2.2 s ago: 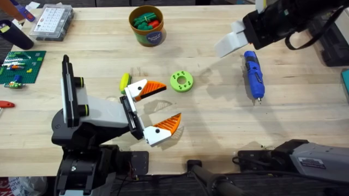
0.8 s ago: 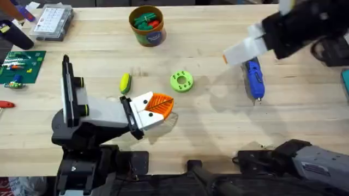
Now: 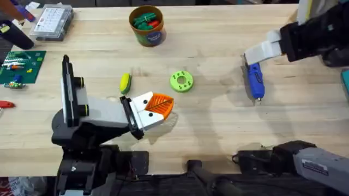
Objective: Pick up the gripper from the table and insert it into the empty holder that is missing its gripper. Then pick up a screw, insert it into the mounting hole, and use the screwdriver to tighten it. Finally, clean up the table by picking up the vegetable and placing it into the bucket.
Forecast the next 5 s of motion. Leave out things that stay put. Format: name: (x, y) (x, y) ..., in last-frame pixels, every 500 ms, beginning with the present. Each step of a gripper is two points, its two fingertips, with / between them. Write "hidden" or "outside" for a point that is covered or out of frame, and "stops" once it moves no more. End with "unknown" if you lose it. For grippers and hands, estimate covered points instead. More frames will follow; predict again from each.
blue electric screwdriver: (254, 76) (254, 76) (254, 76) (255, 75) (255, 73) (259, 44) (246, 11) hidden hidden (187, 12) (182, 16)
right gripper: (246, 64)/(245, 56) (245, 66)/(256, 61) (237, 74)/(263, 71) (242, 73)/(263, 71) (246, 70)/(263, 69) (249, 35)/(266, 35) outside outside outside outside (181, 1)/(184, 0)

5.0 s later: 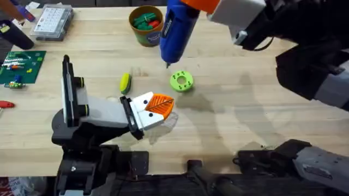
blue electric screwdriver: (182, 16) (166, 13) (147, 20) (141, 27) (135, 35) (131, 41) (130, 43) (130, 44) (129, 46) (128, 48) (128, 49)
right gripper: (181, 1)/(184, 0) outside (133, 2)/(134, 0) (127, 19)/(126, 9) (122, 36)/(117, 19) (120, 48)/(115, 26) (120, 53)/(120, 29) (122, 59)/(121, 33) (121, 61)/(121, 35) (120, 63)/(121, 38) (120, 64)/(121, 39)

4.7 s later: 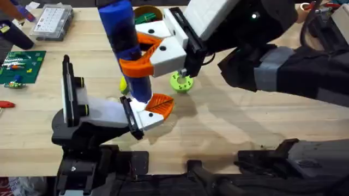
blue electric screwdriver: (128, 49) (128, 49) (128, 49) (128, 48) (128, 51) (128, 51) (129, 40) (139, 28) (164, 26) (198, 36) (219, 48)
right gripper: (120, 64)/(121, 39) (120, 65)/(121, 39) (120, 65)/(121, 40) (121, 65)/(121, 40) (122, 68)/(122, 42) (122, 68)/(122, 42) (120, 55)/(117, 30) (125, 22)/(126, 10) (147, 17)/(157, 6) (186, 40)/(195, 22) (207, 55)/(215, 36)

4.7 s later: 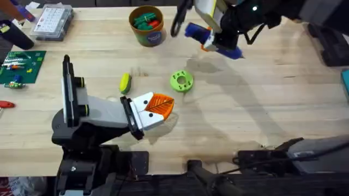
blue electric screwdriver: (214, 41) (222, 52) (230, 62) (233, 66) stops
left gripper: (173, 99)/(174, 100) (172, 97)/(175, 102) (171, 95)/(176, 104) (166, 87)/(182, 114) (150, 72)/(172, 92) (126, 63)/(155, 72) (110, 60)/(142, 62) (111, 60)/(142, 62) (112, 61)/(142, 62) (110, 61)/(140, 62) (107, 60)/(137, 62)
right gripper: (202, 48)/(210, 29) (211, 60)/(217, 41) (220, 72)/(224, 53) (217, 75)/(222, 58) (221, 63)/(222, 56) (226, 59)/(227, 53) (230, 57)/(236, 51) (232, 56)/(249, 45) (234, 54)/(262, 38) (239, 55)/(272, 40) (244, 59)/(279, 47)

